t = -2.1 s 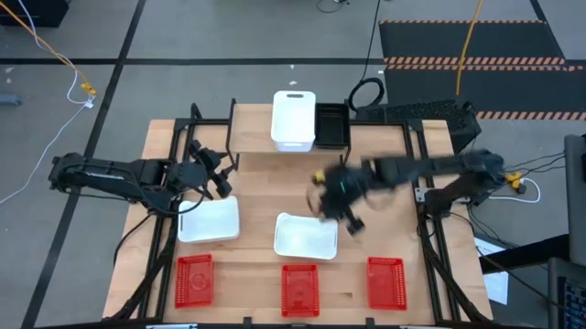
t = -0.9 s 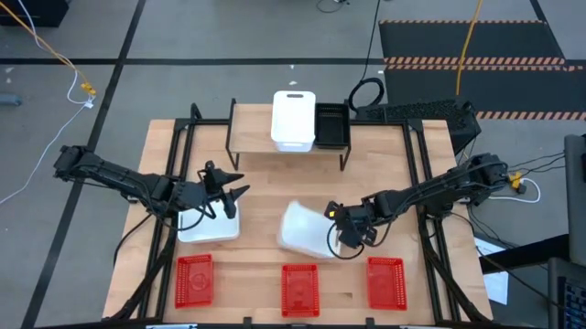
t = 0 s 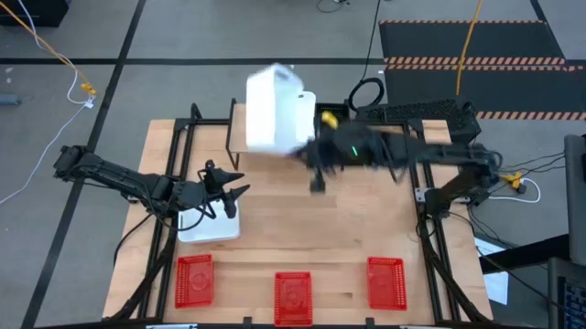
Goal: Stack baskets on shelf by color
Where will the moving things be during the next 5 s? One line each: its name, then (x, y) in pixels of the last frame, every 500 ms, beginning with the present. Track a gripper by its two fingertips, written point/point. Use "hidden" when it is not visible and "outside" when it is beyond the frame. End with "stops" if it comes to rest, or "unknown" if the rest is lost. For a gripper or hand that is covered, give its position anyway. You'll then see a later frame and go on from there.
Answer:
white plastic basket: (276, 110) (295, 99) (299, 103) (294, 119) stops
white plastic basket: (209, 220) (209, 220) (209, 220) (209, 220) (209, 220) (209, 220) (208, 220) (213, 219) (240, 212) (267, 205) (282, 190)
robot's left gripper: (245, 175)/(250, 185) (244, 174)/(250, 184) (244, 174)/(250, 184) (244, 174)/(250, 184) (244, 177)/(249, 187) (257, 201)/(259, 214) (235, 209)/(244, 216) (246, 220)/(246, 221) (265, 236)/(265, 236) (277, 234)/(277, 234) (279, 231)/(279, 233)
robot's right gripper: (288, 152)/(288, 152) (300, 134)/(300, 134) (308, 139)/(308, 138) (303, 138)/(304, 131) (308, 153)/(308, 145) (310, 243)/(306, 234) (299, 235)/(297, 227) (297, 233)/(295, 224) (300, 232)/(298, 222) (278, 230)/(275, 217) (283, 232)/(283, 231)

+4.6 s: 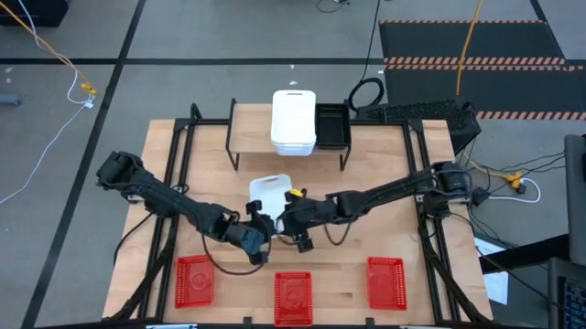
white plastic basket: (272, 204) (285, 187) (297, 170) (299, 142) (295, 105) (303, 97) (303, 99) (297, 107) (297, 110) (296, 114) (295, 116)
robot's left gripper: (277, 233)/(277, 233) (280, 234)/(281, 238) (258, 210)/(262, 229) (259, 198)/(265, 212) (259, 197)/(265, 209) (260, 195)/(265, 207) (260, 193)/(266, 206) (259, 193)/(265, 206) (258, 193)/(264, 205) stops
robot's right gripper: (278, 230)/(276, 218) (287, 238)/(287, 237) (308, 243)/(307, 242) (306, 147)/(306, 147) (299, 139)/(299, 138) (307, 130)/(307, 130) (307, 131)/(306, 130) (303, 138)/(302, 137) (303, 148)/(302, 147) (305, 143)/(304, 142) (307, 149)/(306, 148)

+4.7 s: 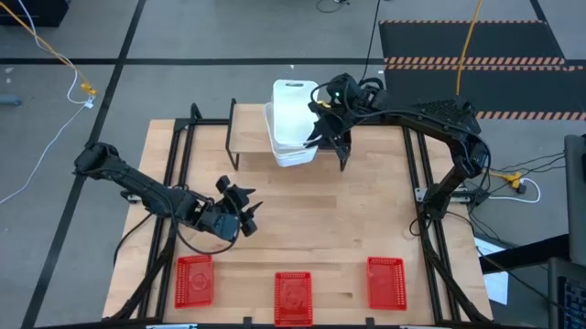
white plastic basket: (290, 128) (290, 129) (290, 130) (292, 130) (300, 121) (299, 124) stops
black plastic basket: (331, 125) (331, 125) (331, 125) (333, 125) (341, 118) stops
robot's left gripper: (256, 190)/(263, 202) (255, 190)/(262, 201) (265, 171)/(272, 181) (257, 145)/(265, 154) (265, 132)/(271, 143) (265, 142)/(271, 152) (254, 143)/(260, 154) (246, 146)/(253, 157) stops
robot's right gripper: (305, 146)/(304, 145) (308, 150)/(307, 149) (305, 145)/(301, 135) (314, 77)/(316, 68) (315, 82)/(319, 74) (321, 92)/(324, 84) (320, 113)/(318, 103) (306, 150)/(303, 139) (306, 145)/(305, 139) (304, 140)/(304, 140) (304, 138)/(304, 138)

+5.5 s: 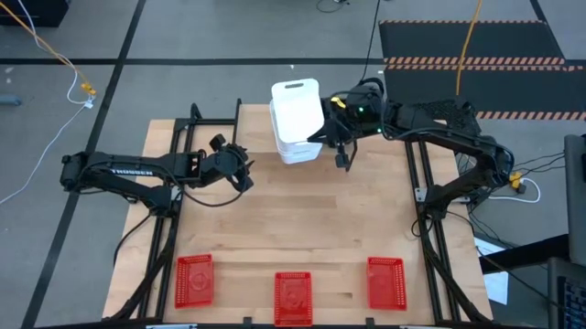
white plastic basket: (296, 125) (296, 127) (298, 130) (298, 129) (296, 124) (295, 119) (295, 116) (297, 113) stops
white plastic basket: (296, 132) (296, 133) (298, 136) (298, 134) (296, 129) (295, 124) (295, 121) (297, 119) stops
robot's left gripper: (247, 150)/(254, 160) (246, 150)/(253, 160) (246, 150)/(253, 161) (238, 158)/(245, 168) (241, 156)/(248, 166) (241, 153)/(249, 163) (241, 155)/(248, 165) (242, 157)/(249, 167) (260, 162)/(265, 174) (268, 179)/(271, 193) (267, 185)/(270, 200)
robot's right gripper: (308, 139)/(308, 139) (306, 141)/(306, 140) (305, 142)/(304, 134) (307, 189)/(306, 182) (297, 162)/(298, 159) (291, 148)/(292, 146) (297, 135)/(298, 132) (311, 164)/(311, 161) (334, 256)/(332, 251) (370, 319)/(370, 309) (385, 314)/(386, 304)

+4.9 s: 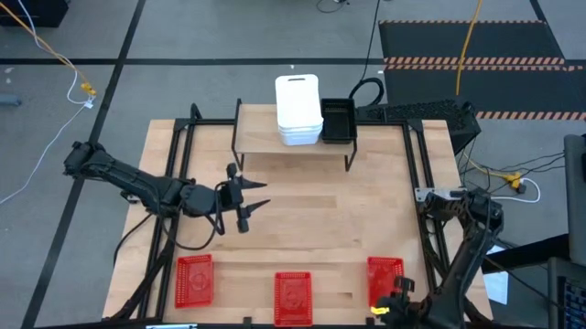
red plastic basket: (386, 283) (386, 278) (332, 240) (278, 203) (249, 128) (253, 122) (255, 125) (256, 127) (258, 127) (258, 124) (258, 117)
robot's left gripper: (267, 185)/(271, 200) (266, 183)/(269, 197) (250, 167)/(255, 181) (234, 158)/(241, 172) (219, 138)/(228, 150) (204, 123)/(215, 133) stops
robot's right gripper: (386, 316)/(387, 307) (385, 305)/(386, 298) (336, 297)/(336, 297) (287, 227)/(287, 227) (252, 154)/(252, 154) (251, 144)/(251, 144) (253, 145)/(253, 141) (255, 152)/(253, 144) (255, 159)/(254, 155) (252, 148)/(252, 145) (253, 137)/(253, 135)

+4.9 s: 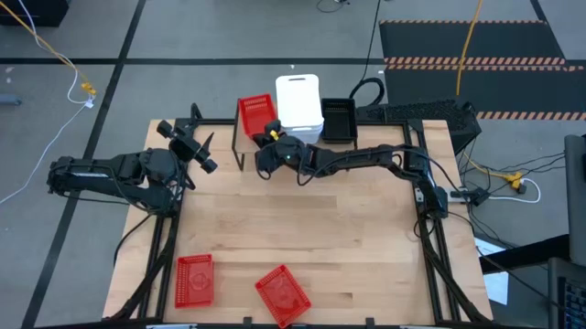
red plastic basket: (283, 295) (283, 295) (283, 295) (283, 295) (283, 295) (286, 294) (280, 248) (268, 174) (265, 155) (265, 151) (265, 146)
robot's left gripper: (202, 122)/(214, 132) (202, 122)/(213, 132) (220, 137)/(230, 147) (250, 177)/(257, 189) (253, 212)/(258, 226) (249, 210)/(254, 224) (238, 189)/(246, 203) (217, 168)/(229, 180) (237, 167)/(245, 180) (262, 162)/(266, 174) (264, 168)/(265, 171)
robot's right gripper: (253, 137)/(253, 135) (253, 165)/(253, 161) (287, 229)/(284, 220) (300, 306)/(295, 297) (305, 321)/(299, 308) (305, 316)/(301, 307) (287, 302)/(287, 301) (270, 202)/(270, 202) (266, 169)/(266, 169) (268, 162)/(268, 162) (268, 172)/(268, 172)

